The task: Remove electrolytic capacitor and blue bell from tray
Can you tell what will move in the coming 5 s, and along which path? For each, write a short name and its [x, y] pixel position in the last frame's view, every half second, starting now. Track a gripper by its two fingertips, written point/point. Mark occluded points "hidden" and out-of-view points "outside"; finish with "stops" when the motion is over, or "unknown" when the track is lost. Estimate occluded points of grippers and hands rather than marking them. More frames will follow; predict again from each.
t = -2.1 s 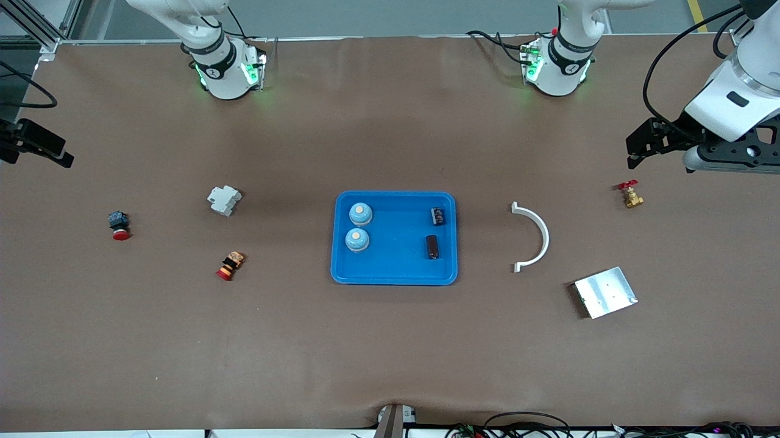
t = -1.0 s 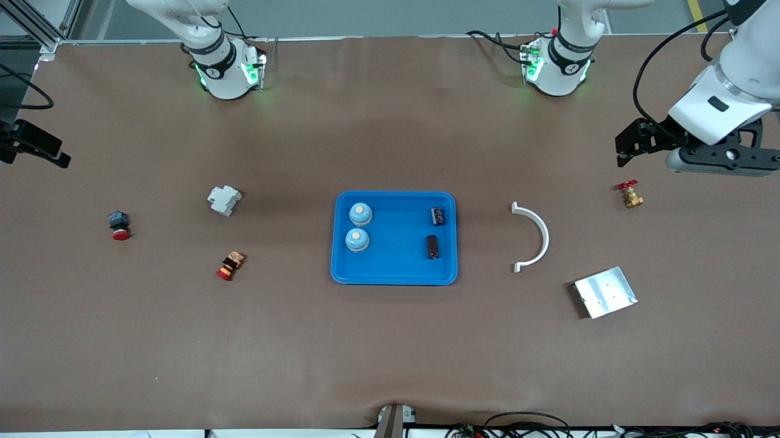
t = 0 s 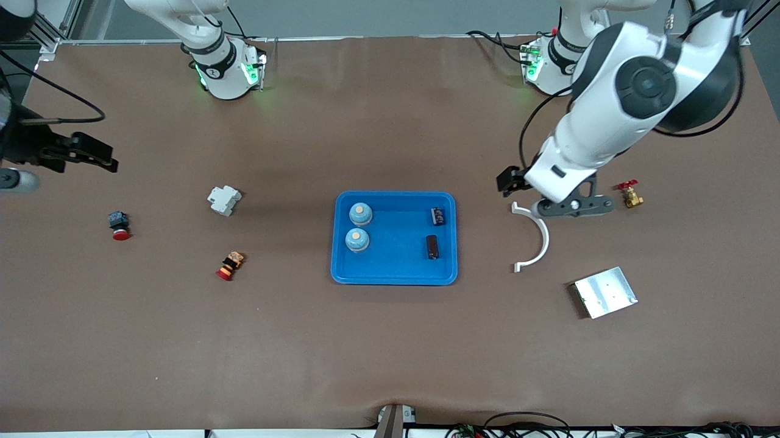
robot's left gripper: [506, 193]/[548, 191] [458, 216]/[496, 210] [440, 236]/[475, 228] [423, 246]/[455, 238] [414, 251]/[446, 244] [412, 252]/[442, 244] [412, 253]/[442, 245] [412, 253]/[442, 245] [410, 251]/[439, 244] [418, 250]/[429, 247] [427, 246]/[439, 243]
robot's right gripper: [66, 168]/[114, 167] [94, 181]/[141, 179] [97, 183]/[143, 181] [106, 184]/[150, 182] [95, 188]/[137, 187] [112, 192]/[154, 190] [151, 202]/[191, 200] [212, 204]/[250, 203] [244, 214]/[281, 214] [279, 214]/[314, 219] [305, 213]/[336, 224]

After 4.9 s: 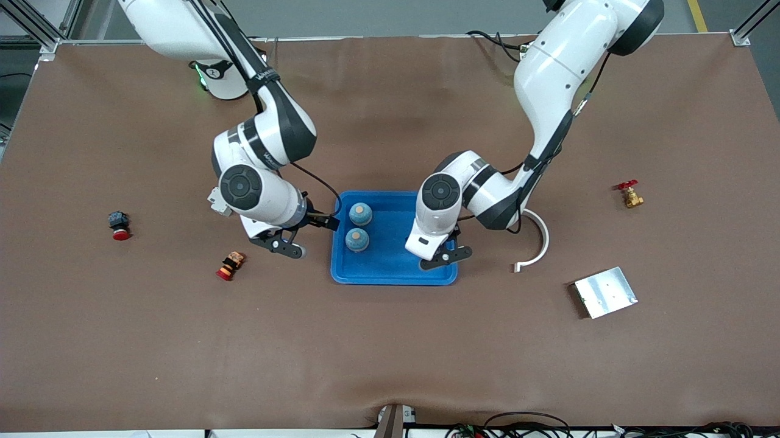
robot's left gripper: [425, 247]/[437, 244] [453, 241]/[466, 238] [487, 239]/[501, 237] [503, 233]/[516, 232] [503, 227]/[515, 227] [511, 228]/[523, 228] [504, 230]/[516, 231] [505, 233]/[516, 233] [510, 238]/[521, 238] [508, 240]/[527, 241] [507, 241]/[538, 242]
robot's right gripper: [301, 214]/[332, 224] [326, 215]/[354, 230] [340, 216]/[368, 230] [350, 220]/[378, 234] [346, 225]/[374, 239] [350, 226]/[377, 239] [350, 228]/[378, 241] [350, 228]/[377, 242] [350, 228]/[377, 242] [352, 229]/[375, 241] [356, 233]/[373, 241]

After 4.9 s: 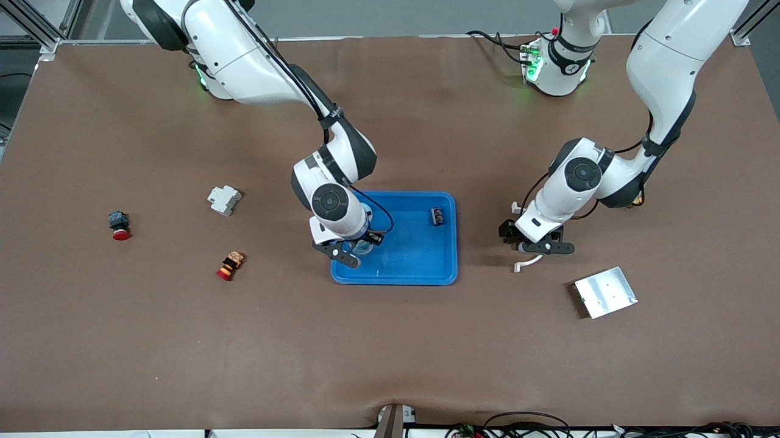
blue bell: [362, 245] [357, 248] [307, 257] [231, 273] [207, 264] [183, 256] [164, 247] [179, 231] [186, 221] stops
robot's left gripper: [506, 240]/[536, 242] [495, 239]/[527, 238] [459, 225]/[491, 221] [434, 211]/[466, 207] [420, 212]/[450, 207] [416, 215]/[446, 210] [415, 218]/[445, 213] [417, 219]/[442, 215] [425, 220]/[436, 218] [429, 225]/[440, 223] [453, 234]/[464, 231]
robot's right gripper: [356, 231]/[373, 240] [355, 232]/[373, 241] [307, 241]/[324, 254] [225, 259]/[243, 270] [168, 250]/[187, 258] [150, 242]/[168, 248] [153, 237]/[171, 244] [147, 236]/[177, 246] [148, 237]/[179, 247] [187, 240]/[219, 247] [260, 223]/[292, 232]

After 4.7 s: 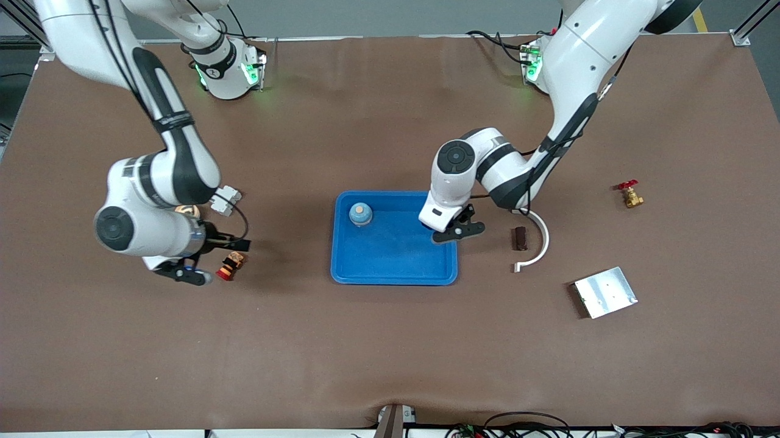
blue bell: [361, 214] [361, 214] [361, 214] [361, 214] [361, 215] [363, 216] [363, 220] [331, 229] [261, 238] [173, 223] [135, 204]
robot's left gripper: [438, 229]/[449, 227] [467, 235]/[478, 233] [499, 236]/[511, 234] [524, 236]/[536, 236] [546, 238]/[558, 239] [554, 237]/[566, 238] [557, 237]/[568, 238] [560, 237]/[572, 239] [558, 236]/[569, 238] [555, 236]/[573, 239] [550, 233]/[581, 238]
robot's right gripper: [214, 236]/[246, 244] [295, 213]/[326, 223] [335, 199]/[365, 211] [343, 205]/[371, 217] [350, 205]/[378, 216] [352, 205]/[379, 215] [356, 210]/[374, 217] [334, 217]/[353, 226] [248, 230]/[268, 240] [156, 217]/[176, 223] [122, 199]/[140, 202]

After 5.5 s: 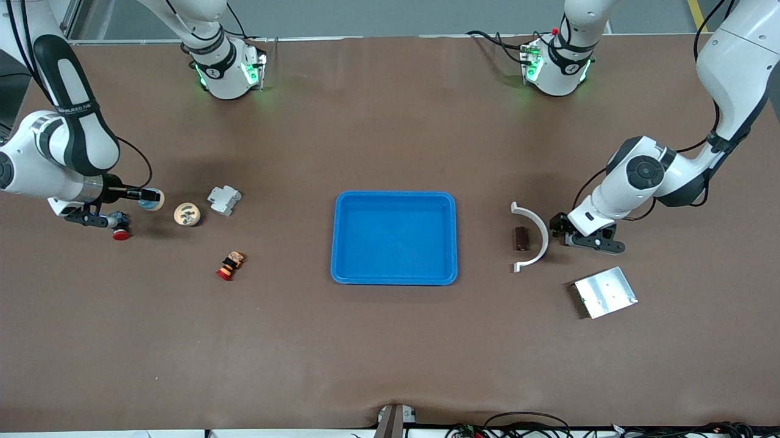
robot's left gripper: [555, 234]/[586, 240] [565, 241]/[597, 246] [569, 251]/[604, 255] [579, 263]/[617, 266] [571, 268]/[610, 271] [561, 272]/[601, 275] [589, 268]/[632, 273] [594, 241]/[642, 247] [609, 202]/[660, 208] [617, 179]/[669, 184] [610, 164]/[661, 170]
robot's right gripper: [139, 194]/[157, 197] [141, 191]/[158, 194] [132, 185]/[149, 189] [130, 185]/[153, 191] [125, 187]/[151, 192] [126, 200]/[154, 203] [121, 206]/[153, 214] [138, 207]/[172, 217] [89, 209]/[126, 220] [67, 199]/[107, 210] [58, 192]/[100, 203]

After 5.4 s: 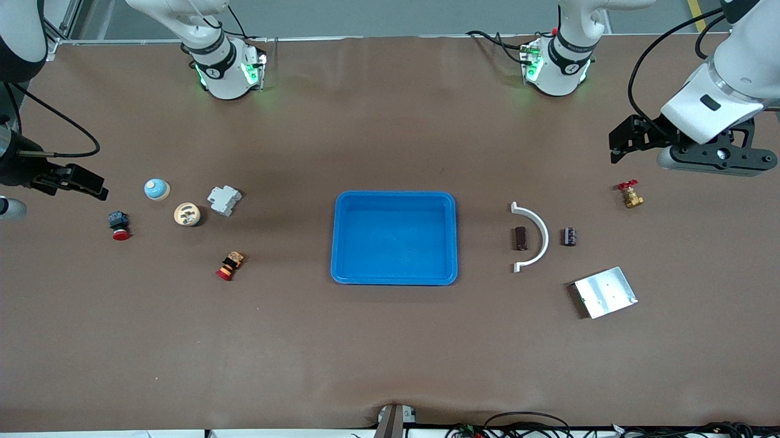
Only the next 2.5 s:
robot's right gripper: [58, 191]/[105, 195] [52, 188]/[99, 193] [46, 179]/[94, 184] [34, 173]/[83, 178] [40, 177]/[88, 181] [43, 177]/[91, 181]

